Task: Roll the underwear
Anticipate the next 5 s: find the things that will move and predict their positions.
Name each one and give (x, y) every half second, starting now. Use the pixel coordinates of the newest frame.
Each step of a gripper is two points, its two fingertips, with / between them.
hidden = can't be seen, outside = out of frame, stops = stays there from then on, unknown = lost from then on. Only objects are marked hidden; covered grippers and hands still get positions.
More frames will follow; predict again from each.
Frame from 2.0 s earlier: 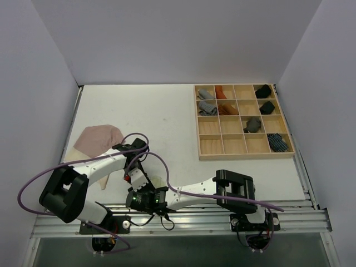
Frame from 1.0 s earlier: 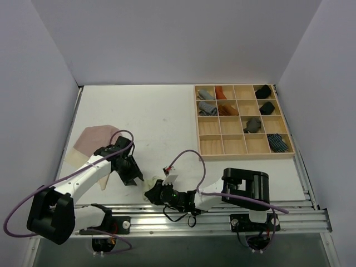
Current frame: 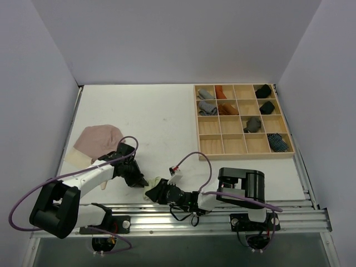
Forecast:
robot's left gripper: (147, 185)/(147, 185) (142, 185)/(142, 184) (141, 185)/(142, 184) (140, 185)/(141, 185) (126, 178)/(134, 172) (136, 185)/(144, 179) (143, 184)/(150, 179) (153, 181)/(153, 180) (145, 183)/(145, 183) (145, 183)/(145, 183) (141, 184)/(144, 182)
robot's right gripper: (148, 194)/(150, 194) (147, 194)/(154, 192) (143, 195)/(149, 191) (141, 193)/(145, 190) (150, 193)/(151, 193) (152, 194)/(153, 194) (153, 194)/(153, 194) (148, 193)/(151, 193) (150, 192)/(156, 190) (143, 194)/(150, 190) (148, 192)/(148, 192)

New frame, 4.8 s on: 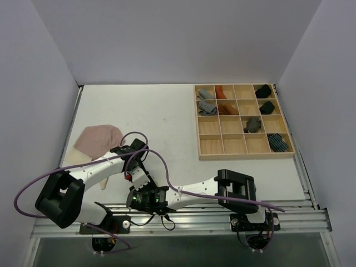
pale yellow underwear: hidden (151, 187) (150, 186) (150, 186) (150, 186) hidden hidden (160, 185) (183, 169) (219, 141) (210, 145)
robot's left gripper: (145, 183)/(145, 183) (133, 180)/(141, 175) (139, 183)/(147, 178) (143, 185)/(148, 183) (147, 184)/(151, 182) (148, 184)/(152, 182) (148, 184)/(152, 182) (144, 181)/(150, 177) (139, 152)/(149, 144) (141, 159)/(151, 150) (139, 164)/(150, 156)
robot's right gripper: (144, 193)/(150, 189) (151, 191)/(152, 191) (149, 191)/(149, 191) (147, 190)/(149, 190) (149, 188)/(156, 186) (150, 188)/(159, 185) (151, 188)/(161, 185) (154, 187)/(155, 187) (177, 173)/(178, 172) (217, 139)/(218, 140) (204, 148)/(205, 148)

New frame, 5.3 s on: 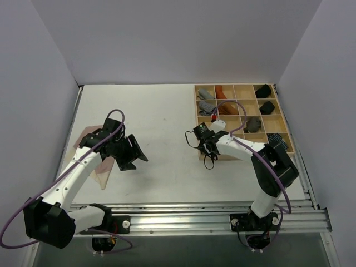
pink underwear with cream waistband: (96, 152) (96, 152) (96, 152) (96, 152) (96, 152) (96, 152) (100, 153) (114, 157) (116, 156) stops
robot's left gripper: (136, 167)/(147, 159) (134, 169)/(145, 160) (133, 169)/(144, 160) (131, 160)/(142, 151) (108, 144)/(118, 134) (102, 151)/(112, 141) (109, 159)/(118, 151) (136, 161)/(144, 156) (96, 154)/(104, 146) (90, 169)/(98, 161) (95, 166)/(96, 165)
robot's right gripper: (204, 149)/(205, 149) (205, 149)/(206, 149) (208, 147)/(209, 148) (211, 145)/(217, 148) (218, 135)/(220, 136) (212, 147)/(213, 148) (210, 133)/(212, 134) (208, 121)/(211, 122) (165, 138)/(168, 138) (129, 165)/(133, 164) (117, 166)/(122, 164)

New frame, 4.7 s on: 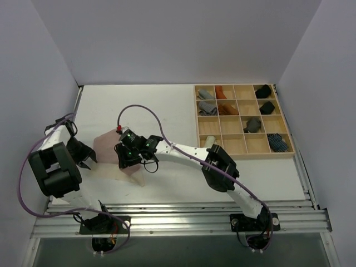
pink underwear with cream waistband: (116, 155) (116, 155) (130, 150) (138, 149) (140, 146) (140, 142) (138, 143) (135, 148) (137, 157) (139, 157) (144, 157)
robot's left gripper: (90, 169)/(96, 162) (97, 165)/(97, 165) (99, 157)/(99, 157) (112, 148)/(117, 144) (115, 146)/(116, 145) (108, 138)/(114, 133) (104, 147)/(109, 142) (102, 148)/(108, 143) (122, 154)/(130, 151) (127, 170)/(135, 166) (134, 173)/(143, 169)
robot's right gripper: (120, 166)/(125, 165) (120, 166)/(123, 165) (142, 152)/(142, 152) (163, 140)/(163, 140) (176, 125)/(177, 125) (171, 132)/(173, 131) (170, 138)/(171, 138) (163, 168)/(163, 168) (169, 166)/(174, 166) (170, 163)/(174, 164) (170, 168)/(170, 168)

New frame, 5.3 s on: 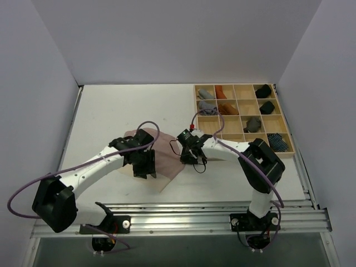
pink underwear with cream waistband: (152, 157) (152, 158) (153, 159) (153, 159) (154, 160) (157, 162) (159, 163) (155, 164) (147, 167) (145, 167) (149, 166)
robot's left gripper: (146, 177)/(155, 176) (163, 181)/(172, 181) (168, 185)/(176, 186) (163, 189)/(171, 189) (171, 193)/(172, 193) (179, 183)/(179, 183) (153, 174)/(153, 174) (139, 180)/(139, 180) (124, 186)/(127, 183) (120, 164)/(128, 160) (130, 175)/(130, 175)
robot's right gripper: (183, 163)/(183, 163) (187, 165)/(187, 165) (190, 168)/(190, 168) (189, 168)/(189, 168) (189, 167)/(189, 167) (192, 155)/(192, 155) (168, 140)/(168, 140) (145, 141)/(145, 141) (134, 144)/(137, 144) (155, 140)/(158, 140) (164, 143)/(166, 143)

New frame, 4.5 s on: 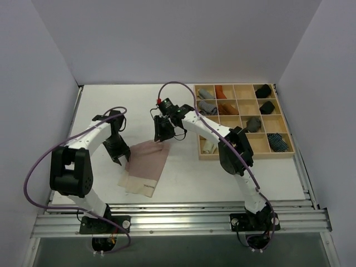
pink underwear with cream waistband: (145, 167) (149, 166) (153, 164) (157, 163) (158, 163) (159, 163) stops
robot's left gripper: (121, 165)/(128, 161) (130, 176)/(131, 176) (144, 166)/(146, 165) (130, 153)/(132, 152) (119, 152)/(121, 150) (132, 152)/(134, 151) (141, 154)/(145, 151) (143, 156)/(147, 154) (144, 154)/(148, 152) (145, 154)/(147, 153) (147, 153)/(147, 153)
robot's right gripper: (155, 141)/(158, 141) (165, 141)/(167, 141) (176, 128)/(179, 128) (151, 153)/(154, 153) (160, 181)/(162, 180) (187, 181)/(189, 181) (159, 171)/(162, 171) (145, 182)/(148, 182) (149, 184)/(151, 183) stops

